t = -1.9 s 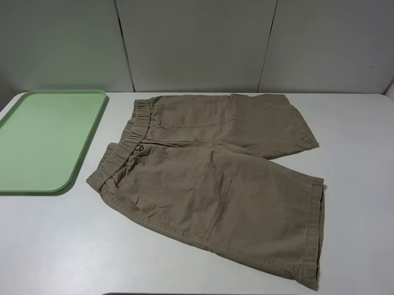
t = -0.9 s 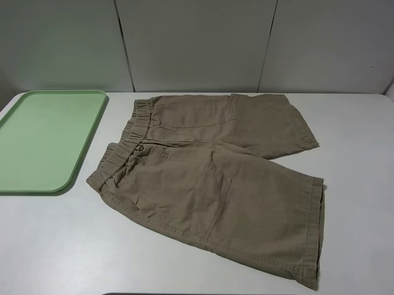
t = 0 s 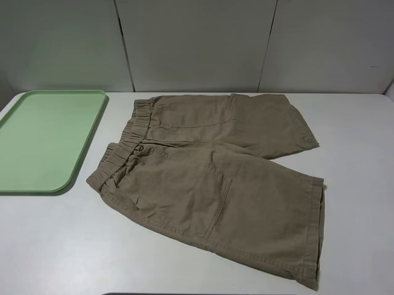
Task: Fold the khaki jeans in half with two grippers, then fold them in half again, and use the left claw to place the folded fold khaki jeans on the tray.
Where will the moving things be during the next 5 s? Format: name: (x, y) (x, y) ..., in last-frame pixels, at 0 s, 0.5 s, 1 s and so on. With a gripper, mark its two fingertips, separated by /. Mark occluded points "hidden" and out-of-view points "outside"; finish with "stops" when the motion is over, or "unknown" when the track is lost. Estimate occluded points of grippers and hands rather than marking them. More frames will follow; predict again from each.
left gripper: outside outside (34, 212)/(40, 136) (69, 220)/(78, 156) (95, 223)/(107, 166) (97, 206)/(110, 156) (98, 204)/(113, 159) (100, 209)/(116, 167) (102, 212)/(117, 171) (103, 215)/(119, 176) (106, 202)/(111, 191)
right gripper: outside (389, 162)/(393, 126) (322, 214)/(348, 154) (284, 259)/(300, 198) (254, 286)/(265, 225) (241, 287)/(254, 230) (234, 286)/(248, 232) (238, 283)/(252, 233) (245, 282)/(259, 235) (253, 280)/(266, 236) (258, 256)/(263, 245)

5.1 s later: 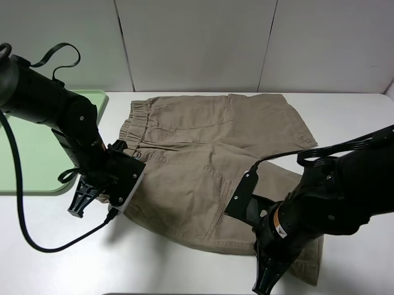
khaki jeans: (220, 176) (220, 176) (221, 173) (221, 170) (214, 174) (214, 172) (222, 165) (227, 155) (210, 147) (202, 143) (200, 144)
left gripper: (106, 199)/(110, 194) (106, 198)/(109, 194) (101, 189)/(104, 185) (88, 181)/(91, 176) (71, 185)/(75, 178) (65, 190)/(69, 183) (71, 169)/(75, 164) (106, 157)/(109, 152) (100, 138)/(102, 133) (93, 136)/(98, 122) (79, 144)/(81, 123)
right gripper: (259, 252)/(262, 247) (260, 251)/(263, 246) (272, 242)/(275, 237) (288, 234)/(291, 228) (292, 230)/(296, 223) (294, 204)/(299, 196) (299, 139)/(303, 133) (284, 104)/(288, 101) (264, 96)/(269, 93) (254, 94)/(266, 88) (254, 101)/(276, 89)

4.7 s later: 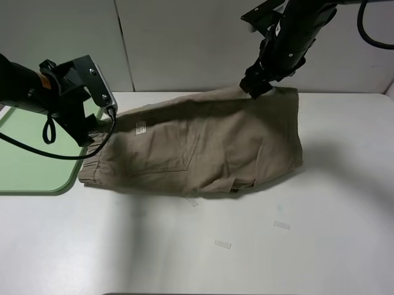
khaki jeans: (202, 143) (199, 145) (197, 148) stops
left gripper: (90, 143)/(97, 120) (71, 146)/(69, 125) (52, 149)/(41, 131) (37, 151)/(18, 135) outside outside outside outside outside outside outside
right gripper: (253, 96)/(271, 86) (254, 105)/(281, 92) (256, 114)/(290, 98) (257, 121)/(298, 103) (254, 122)/(296, 105) (253, 124)/(295, 109) (254, 130)/(296, 114) (255, 147)/(296, 129) (265, 136)/(305, 125) (268, 130)/(304, 123) (267, 138)/(301, 131)

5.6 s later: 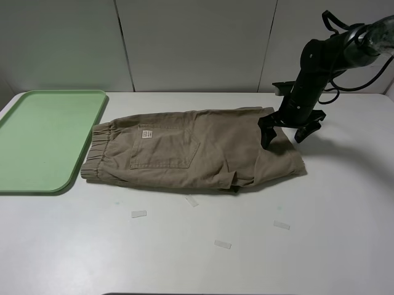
khaki jeans: (195, 149) (195, 149) (200, 148) (218, 144) (250, 136) (287, 127) (290, 132) (278, 140) (259, 148) (246, 150) (244, 150)
right gripper: (265, 149)/(298, 143) (272, 148)/(287, 144) (282, 140)/(285, 138) (297, 121)/(300, 119) (324, 104)/(327, 103) (363, 80)/(367, 79) (348, 81)/(352, 80) (307, 91)/(311, 91) (254, 115)/(257, 114) (211, 140)/(228, 135) (191, 139)/(234, 128)

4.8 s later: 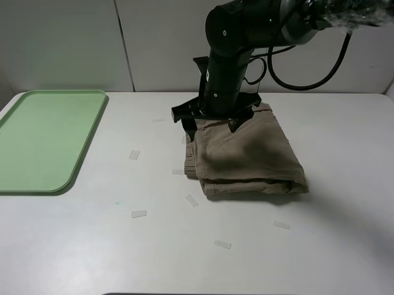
right gripper: (191, 141)/(232, 132) (191, 137)/(236, 124) (222, 129)/(267, 104) (277, 148)/(329, 127) (344, 176)/(385, 172) outside outside outside outside outside outside

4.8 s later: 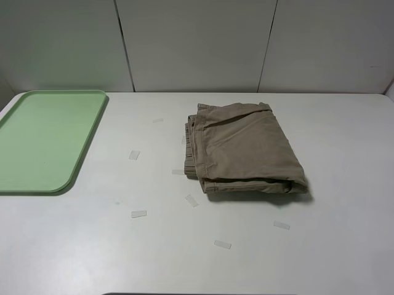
khaki jeans: (244, 150) (244, 150) (244, 150) (244, 150) (244, 150) (244, 150) (244, 150) (247, 150) (250, 150) (231, 150) (180, 146)
left gripper: outside outside outside (81, 115)/(32, 124) (167, 148)/(122, 150) (201, 155)/(160, 155) (213, 155)/(174, 158) (211, 155)/(190, 158) (207, 156)/(201, 157) (191, 150)/(186, 150) (144, 137)/(140, 138)

